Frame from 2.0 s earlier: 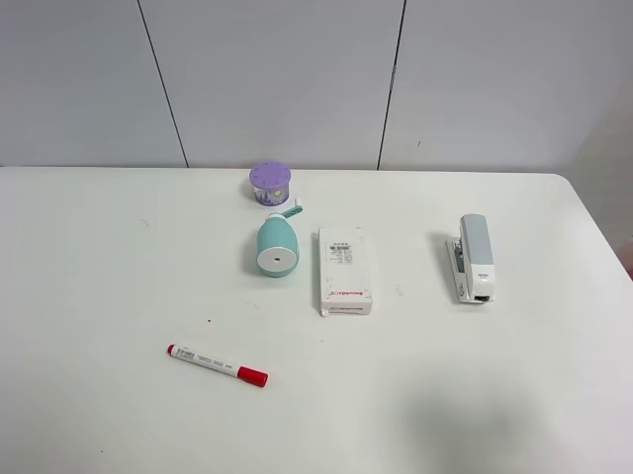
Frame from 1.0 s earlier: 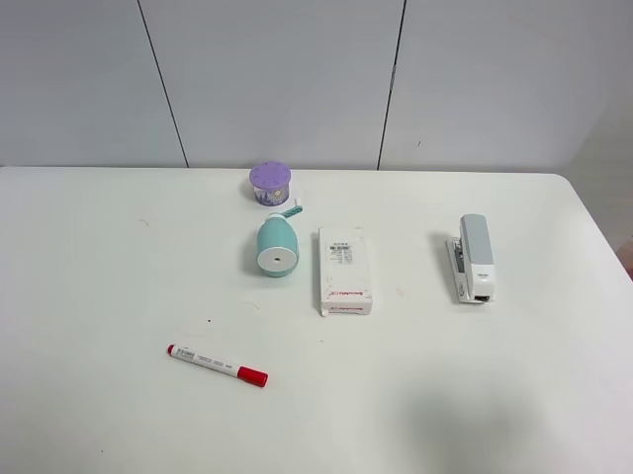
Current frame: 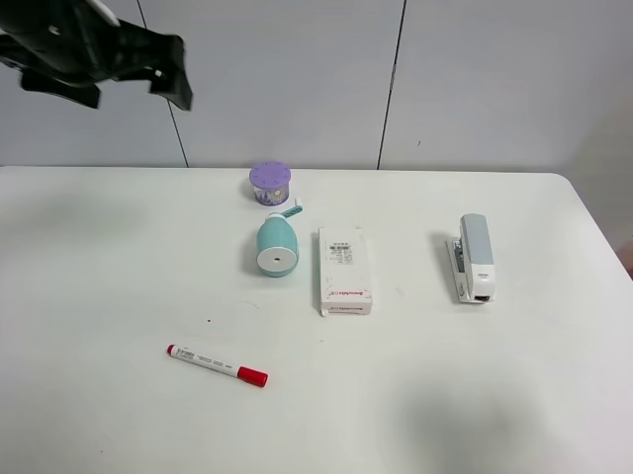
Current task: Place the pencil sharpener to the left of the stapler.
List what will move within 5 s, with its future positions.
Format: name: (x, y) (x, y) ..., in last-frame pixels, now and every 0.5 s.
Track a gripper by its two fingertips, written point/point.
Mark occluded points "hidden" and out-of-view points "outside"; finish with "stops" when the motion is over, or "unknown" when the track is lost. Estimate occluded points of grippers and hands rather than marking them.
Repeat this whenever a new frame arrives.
teal pencil sharpener: (278, 244) (278, 244) (278, 244) (278, 244) (277, 244) (276, 244) (292, 215) (342, 190) (388, 230) (404, 239) (410, 248)
black robot gripper: (96, 107)/(188, 109) (198, 181)/(274, 194) (221, 211)/(292, 217) (230, 230)/(299, 235) (238, 244)/(301, 247) (244, 247)/(298, 252) (266, 220)/(312, 228) (323, 193)/(349, 212) (380, 230)/(378, 259) (398, 237)/(399, 264) (404, 245)/(406, 273)

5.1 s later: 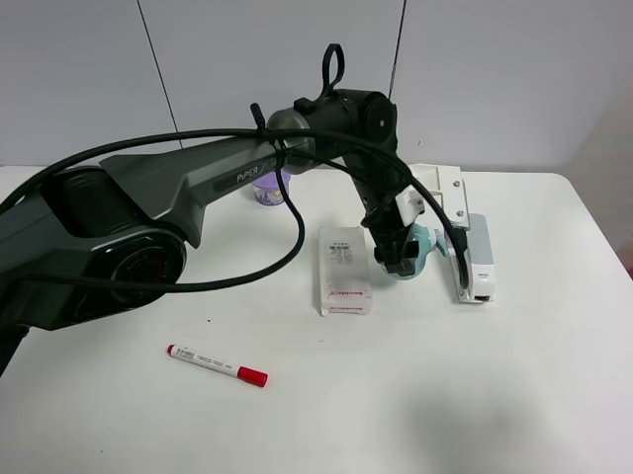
teal pencil sharpener: (411, 250) (417, 248) (419, 255) (420, 263) (420, 271) (434, 268) (426, 272) stops
black robot gripper: (405, 247)/(408, 275) (412, 245)/(415, 273) (414, 252)/(417, 279) (415, 259)/(417, 287) (415, 267)/(417, 294) (414, 265)/(433, 301) (409, 250)/(436, 292) (371, 170)/(421, 212) (202, 39)/(269, 74) (82, 27)/(157, 58) outside

